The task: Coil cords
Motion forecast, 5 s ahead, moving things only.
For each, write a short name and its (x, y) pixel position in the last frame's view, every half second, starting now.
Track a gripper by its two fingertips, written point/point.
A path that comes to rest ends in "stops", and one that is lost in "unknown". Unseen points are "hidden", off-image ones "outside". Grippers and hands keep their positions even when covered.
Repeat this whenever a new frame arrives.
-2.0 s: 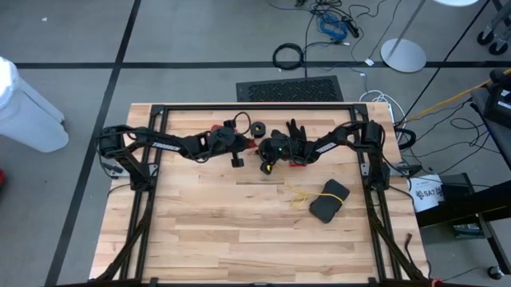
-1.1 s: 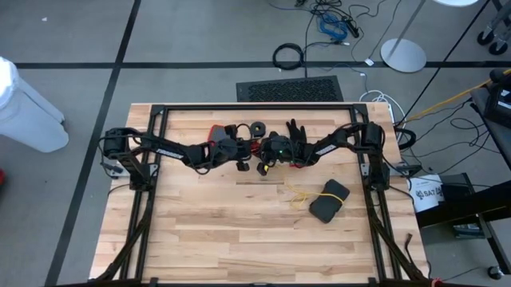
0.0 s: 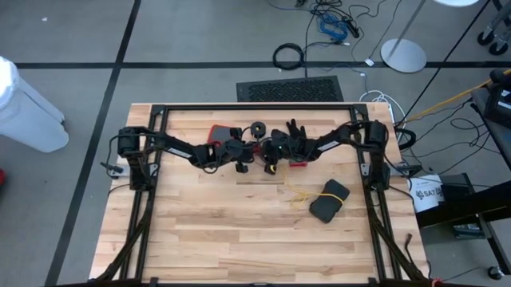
robot's left gripper: (253, 148)/(253, 148) (254, 150)/(254, 150) (254, 157)/(253, 161) (251, 151)/(250, 159) (242, 134)/(243, 144) (220, 115)/(225, 124) (214, 119)/(219, 128) (208, 118)/(213, 127) (201, 122)/(206, 130) (192, 125)/(197, 132) (191, 127)/(196, 134)
robot's right gripper: (258, 155)/(259, 152) (273, 160)/(274, 154) (265, 155)/(266, 149) (262, 154)/(263, 148) (263, 146)/(263, 140) (279, 132)/(280, 125) (304, 138)/(305, 131) (319, 142)/(320, 135) (325, 135)/(327, 129) (332, 133)/(334, 128) (331, 133)/(334, 128)

